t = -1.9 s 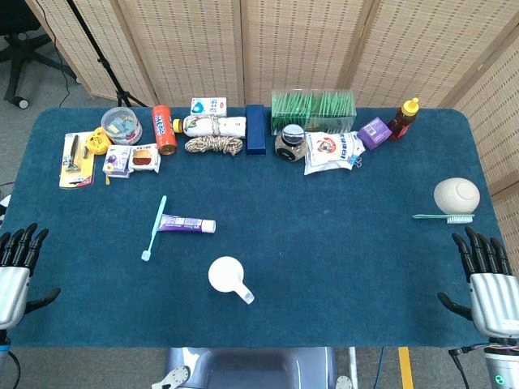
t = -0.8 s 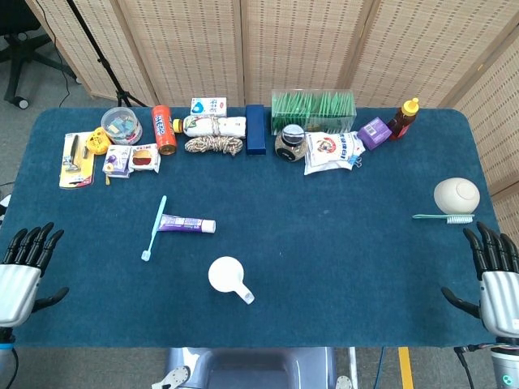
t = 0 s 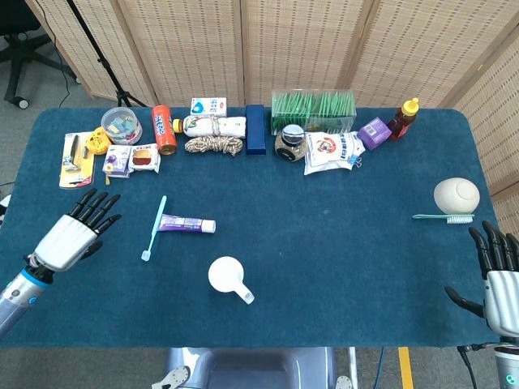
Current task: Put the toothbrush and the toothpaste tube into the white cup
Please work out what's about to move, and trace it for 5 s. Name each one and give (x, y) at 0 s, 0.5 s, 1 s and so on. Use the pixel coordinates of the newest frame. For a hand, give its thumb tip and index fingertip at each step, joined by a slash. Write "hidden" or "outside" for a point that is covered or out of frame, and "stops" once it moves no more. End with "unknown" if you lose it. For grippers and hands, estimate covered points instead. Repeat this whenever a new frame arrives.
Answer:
left robot hand: (102, 243)/(121, 216) (136, 229)/(152, 216) (149, 227)/(163, 218) (156, 228)/(168, 220) (158, 230)/(170, 222) (153, 231)/(165, 223) (152, 231)/(165, 223) (155, 232)/(167, 224) (154, 232)/(166, 224) (151, 227)/(162, 218) (153, 225)/(159, 214)

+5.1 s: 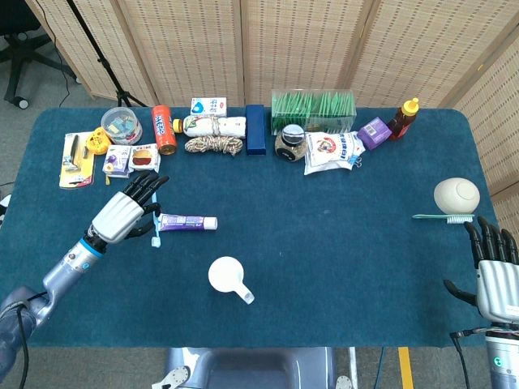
light blue toothbrush: (155, 220) (170, 238) (178, 259) (199, 276) (223, 276) (234, 279) (235, 284) stops
left robot hand: (153, 224)/(158, 213) (167, 242)/(174, 231) (173, 268)/(182, 253) (200, 280)/(204, 270) (228, 281)/(233, 272) (233, 276)/(244, 257) (210, 254)/(227, 217) (179, 228)/(191, 191) (177, 230)/(186, 202) (184, 235)/(193, 209) (191, 234)/(197, 217)

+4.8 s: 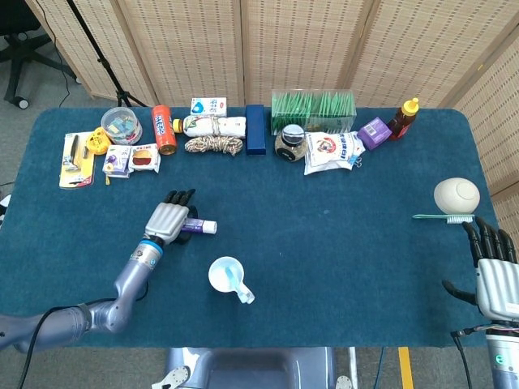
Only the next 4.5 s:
purple toothpaste tube: (187, 224) (190, 223) (197, 224) (206, 235) (212, 250) (217, 267) (223, 274) (228, 274) (231, 276) (233, 276)
left robot hand: (190, 235)/(195, 217) (193, 233)/(199, 216) (201, 234)/(209, 221) (211, 245)/(220, 233) (216, 261)/(226, 249) (219, 280)/(230, 267) (223, 286)/(236, 274) (227, 284)/(239, 271) (224, 284)/(244, 246) (156, 269)/(167, 221)

